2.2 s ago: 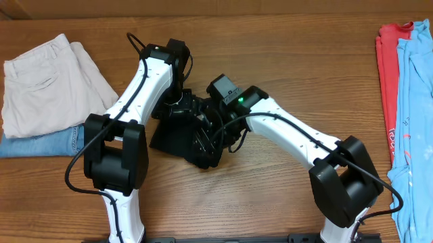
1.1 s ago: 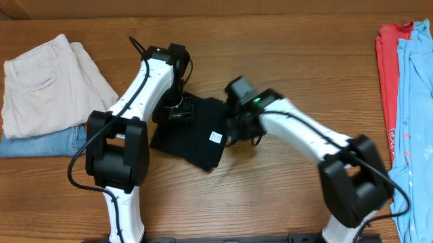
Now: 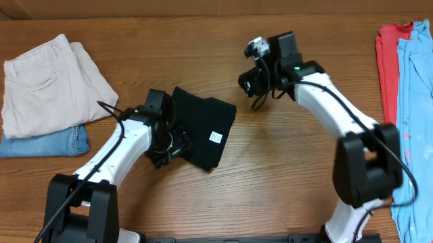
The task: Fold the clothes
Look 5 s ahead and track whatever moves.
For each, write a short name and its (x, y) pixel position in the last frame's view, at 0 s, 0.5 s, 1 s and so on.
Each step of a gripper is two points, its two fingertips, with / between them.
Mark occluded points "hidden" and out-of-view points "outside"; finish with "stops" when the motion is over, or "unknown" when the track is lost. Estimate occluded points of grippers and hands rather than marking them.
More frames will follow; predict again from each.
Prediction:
folded black garment with white label: (194, 128) (197, 129) (199, 128) (200, 128) (200, 128) (200, 128) (199, 128) (181, 127) (137, 112) (92, 98) (56, 87)
robot's left gripper: (170, 161)/(190, 147) (173, 156)/(195, 141) (165, 136)/(186, 122) (159, 137)/(180, 121) (147, 134)/(171, 119) (159, 122)/(177, 110) (168, 123)/(177, 117) (143, 117)/(143, 117) (74, 85)/(74, 84) (36, 81)/(37, 81) (13, 78)/(13, 77)
robot's right gripper: (240, 85)/(260, 73) (226, 114)/(243, 102) (238, 127)/(254, 117) (238, 129)/(256, 120) (238, 128)/(256, 120) (238, 129)/(256, 120) (238, 129)/(256, 120) (247, 124)/(265, 118) (268, 97)/(289, 92) stops

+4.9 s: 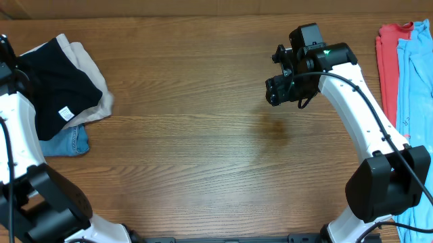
folded black garment with white label: (57, 86) (53, 87) (48, 88) stops
robot's left gripper: (13, 78)/(14, 78) (5, 72)/(9, 71) outside/(20, 69) (39, 72)/(73, 59) (151, 62)/(184, 65) (151, 103)/(186, 103) (139, 114)/(179, 117) (108, 144)/(149, 140) stops
robot's right gripper: (269, 99)/(290, 94) (269, 100)/(290, 95) (269, 100)/(290, 95) (264, 100)/(294, 93) (261, 87)/(291, 80) (278, 85)/(311, 87) (295, 117)/(330, 119) (307, 145)/(344, 147) (307, 146)/(344, 147) (319, 160)/(358, 157) (312, 150)/(349, 144)

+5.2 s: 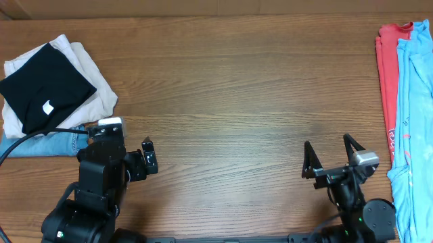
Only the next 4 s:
robot's left gripper: (106, 146)/(148, 140) (106, 146)/(148, 141) (106, 146)/(148, 141) (106, 146)/(148, 140) (94, 165)/(134, 154) (108, 147)/(143, 141) (111, 143)/(148, 143) stops
robot's right gripper: (306, 141)/(343, 135) (296, 142)/(330, 135) stops

